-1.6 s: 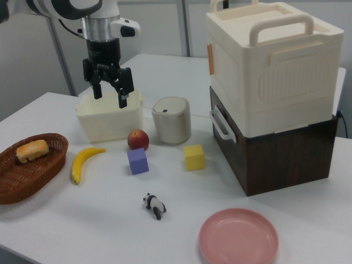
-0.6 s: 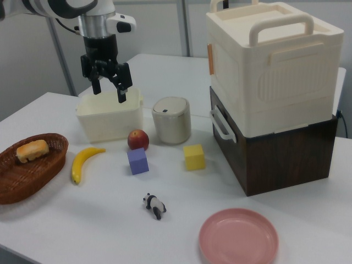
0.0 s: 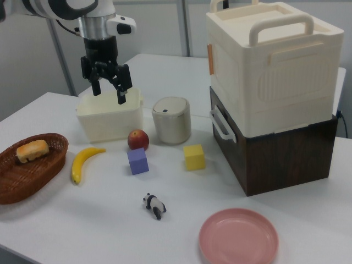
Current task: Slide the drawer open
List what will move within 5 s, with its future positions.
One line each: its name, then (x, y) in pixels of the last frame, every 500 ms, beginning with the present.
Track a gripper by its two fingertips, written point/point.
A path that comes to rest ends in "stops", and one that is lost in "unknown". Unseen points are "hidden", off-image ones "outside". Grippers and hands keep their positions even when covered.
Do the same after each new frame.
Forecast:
gripper: (122, 103)/(99, 96) (120, 106)/(97, 99) (120, 107)/(97, 100) (119, 107)/(96, 100) (139, 101)/(112, 98) (163, 105)/(133, 110) (183, 107)/(155, 114) (202, 112)/(174, 120) (207, 113)/(180, 121) (215, 114)/(188, 122) (217, 118)/(192, 127)

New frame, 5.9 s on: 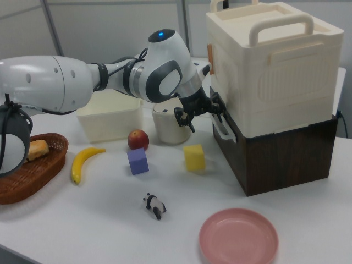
gripper: (220, 121)/(195, 130) (220, 122)/(195, 132) (220, 123)/(195, 132) (221, 123)/(195, 133) (221, 123)/(196, 133) (221, 124)/(202, 132) (221, 125)/(202, 132) (221, 125)/(202, 132) (220, 123)/(202, 130) (219, 123)/(202, 130) (217, 124)/(206, 128)

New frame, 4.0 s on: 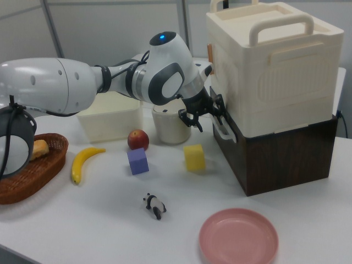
wooden drawer with white handle: (227, 125) (226, 126) (226, 126) (226, 126) (225, 127) (225, 127) (225, 127) (224, 127) (224, 127) (222, 128) (220, 129)
gripper: (220, 123)/(202, 130) (219, 123)/(202, 130) (217, 124)/(206, 128) (216, 124)/(207, 128) (214, 125)/(209, 127) (214, 125)/(210, 127) (214, 125)/(210, 127) (213, 125)/(209, 126) (212, 124)/(208, 126) (207, 125)/(203, 127) (202, 126)/(199, 128)

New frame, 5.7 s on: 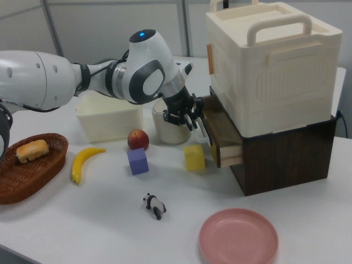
wooden drawer with white handle: (217, 130) (214, 131) (212, 132) (210, 132) (208, 132) (207, 133) (206, 134) stops
gripper: (195, 127)/(191, 129) (187, 129)/(184, 130) (185, 129)/(182, 130) (179, 129)/(175, 130) (175, 129)/(172, 130) (173, 131)/(170, 133) (172, 132)/(169, 134) (172, 133)/(169, 134) (174, 127)/(160, 133) (167, 124)/(140, 130) (140, 114)/(113, 114)

